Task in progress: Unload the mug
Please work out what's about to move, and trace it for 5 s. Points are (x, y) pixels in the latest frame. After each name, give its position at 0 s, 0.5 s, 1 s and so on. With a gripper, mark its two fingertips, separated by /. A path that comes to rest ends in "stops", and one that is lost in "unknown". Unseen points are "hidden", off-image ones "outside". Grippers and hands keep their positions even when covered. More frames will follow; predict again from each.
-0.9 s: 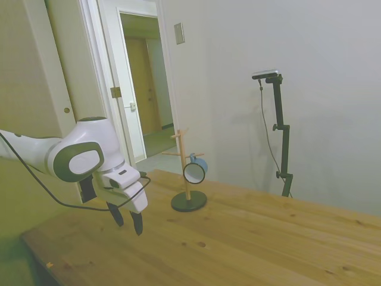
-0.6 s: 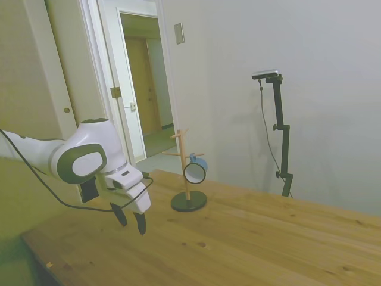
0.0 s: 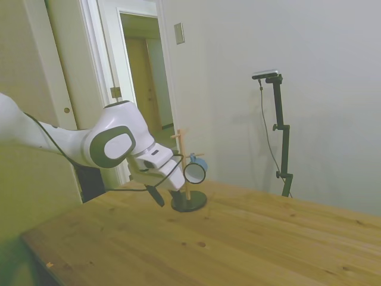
blue mug: (196, 170) (196, 170) (196, 170) (196, 170) (196, 170) (195, 169) (196, 169) (196, 167) (195, 164) (197, 162) (202, 162)
gripper: (182, 210)/(165, 204) (211, 198)/(192, 194) (215, 175)/(196, 173) (216, 175)/(197, 173) (215, 177)/(197, 175) (217, 175)/(199, 174) (213, 174)/(201, 173) (209, 173)/(204, 173) (206, 169)/(206, 169) (207, 166)/(207, 166) (210, 164)/(210, 164)

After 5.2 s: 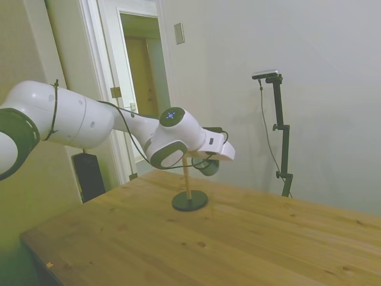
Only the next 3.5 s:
blue mug: (206, 163) (230, 179) (188, 210) (183, 227) (187, 230) stops
gripper: (217, 165)/(217, 165) (241, 183)/(241, 183) (199, 216)/(199, 216) (196, 231)/(196, 231) (197, 237)/(197, 237) (201, 234)/(198, 232) (200, 206)/(188, 203) unknown

